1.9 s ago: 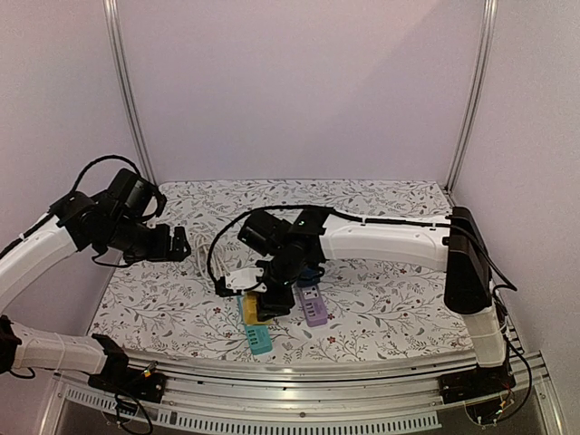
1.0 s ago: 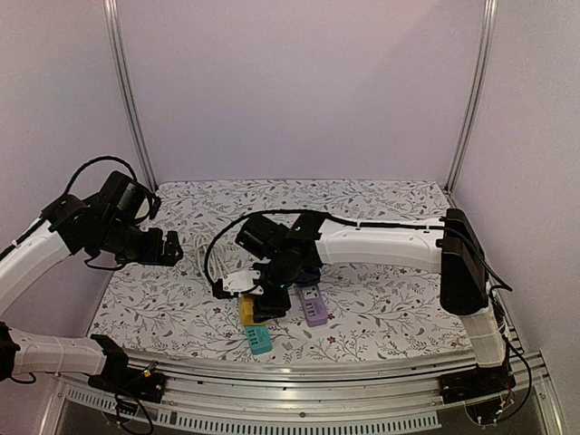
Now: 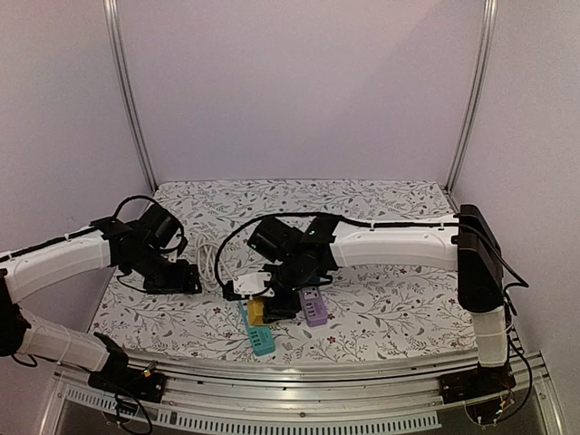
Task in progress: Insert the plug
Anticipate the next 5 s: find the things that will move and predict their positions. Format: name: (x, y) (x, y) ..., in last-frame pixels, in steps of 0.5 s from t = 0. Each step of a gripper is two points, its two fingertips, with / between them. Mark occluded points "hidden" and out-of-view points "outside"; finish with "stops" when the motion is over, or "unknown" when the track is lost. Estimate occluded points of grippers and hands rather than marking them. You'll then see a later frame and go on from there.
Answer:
yellow cube plug: (261, 311) (262, 313) (274, 318) (282, 319) (280, 319) (281, 321) (285, 320) (287, 318) (292, 321) (291, 327) (270, 335)
teal power strip: (256, 324) (256, 326) (268, 329) (275, 333) (275, 334) (281, 333) (283, 333) (283, 333) (284, 334) (280, 336) (292, 330)
robot's left gripper: (175, 291)/(201, 290) (218, 306)/(231, 305) (253, 308)/(265, 307) (252, 296)/(264, 294) (246, 306)/(258, 304) (253, 309)/(264, 308) (254, 304)/(267, 303) (254, 290)/(269, 289) (244, 288)/(264, 287) (252, 301)/(269, 301) (280, 295)/(290, 295)
robot's right gripper: (266, 323)/(263, 298) (266, 324)/(263, 300) (282, 332)/(279, 308) (284, 331)/(284, 307) (283, 329)/(284, 305) (283, 334)/(283, 310) (286, 332)/(285, 307) (291, 327)/(289, 301) (299, 335)/(295, 310) (297, 337)/(293, 312) (276, 348)/(273, 322)

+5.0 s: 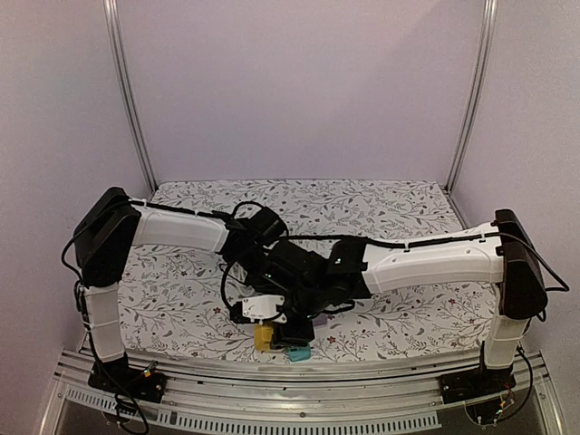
yellow cube plug: (268, 335) (269, 318) (318, 293) (342, 250) (363, 236) (375, 237) (378, 238) (378, 239) (380, 243) (354, 267) (328, 286)
teal power strip: (293, 330) (297, 333) (297, 333) (297, 333) hidden hidden hidden hidden hidden hidden (304, 327)
purple power strip: (311, 299) (311, 299) (311, 299) hidden (311, 299) (311, 299) (313, 298) (329, 291) (355, 275) stops
blue cube plug: hidden hidden (306, 269) (306, 269) (306, 269) (306, 269) (308, 269) (319, 264) (342, 253) stops
coiled white cord: hidden hidden (246, 272) hidden (246, 262) (246, 262) (247, 261) (264, 258) (305, 253) stops
robot's left gripper: (282, 294)/(291, 295) (278, 295)/(289, 296) (248, 269)/(285, 271) (263, 304)/(306, 302) (289, 348)/(327, 345) (297, 356)/(319, 354) (289, 348)/(319, 346) (295, 341)/(314, 344) (302, 332)/(316, 345) (274, 312)/(303, 338) (235, 319)/(266, 330)
robot's right gripper: (273, 347)/(271, 320) (273, 331)/(275, 302) (317, 304)/(329, 279) (340, 244)/(357, 230) (360, 241)/(378, 230) (369, 241)/(387, 230) (371, 244)/(388, 233) (372, 245)/(390, 234) (379, 247)/(398, 235) (361, 258)/(379, 249) (323, 290)/(339, 279)

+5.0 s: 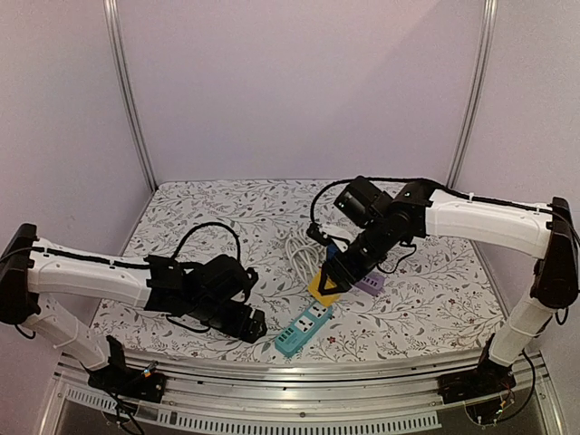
yellow cube plug: (326, 286) (326, 294) (325, 298) (323, 299) (323, 300) stops
robot's left gripper: (235, 320)/(265, 331) (248, 320)/(276, 323) (250, 321)/(277, 324) (250, 322)/(277, 325) (250, 323)/(277, 326) (252, 323)/(278, 325) (249, 322)/(276, 325) (233, 309)/(269, 313) (217, 290)/(255, 294) (209, 280)/(248, 283) (205, 276)/(243, 279)
robot's right gripper: (321, 291)/(337, 279) (320, 305)/(335, 292) (317, 301)/(333, 288) (315, 304)/(331, 291) (316, 307)/(332, 293) (317, 311)/(333, 296) (316, 315)/(332, 299) (317, 318)/(333, 302) (314, 316)/(331, 300) (311, 314)/(329, 298) (306, 312)/(334, 287)

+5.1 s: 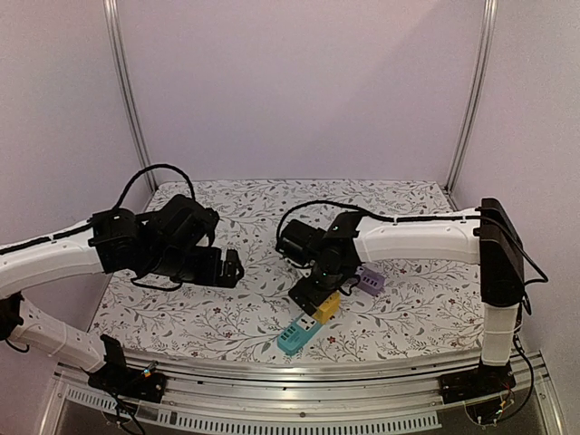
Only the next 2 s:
robot's left gripper: (204, 271)/(242, 273) (193, 243)/(233, 244) (151, 168)/(191, 166) (116, 192)/(155, 186) (122, 195)/(160, 188)
robot's right gripper: (305, 303)/(333, 276) (289, 245)/(322, 218) (364, 145)/(405, 145) (429, 161)/(461, 185) (438, 160)/(469, 186)

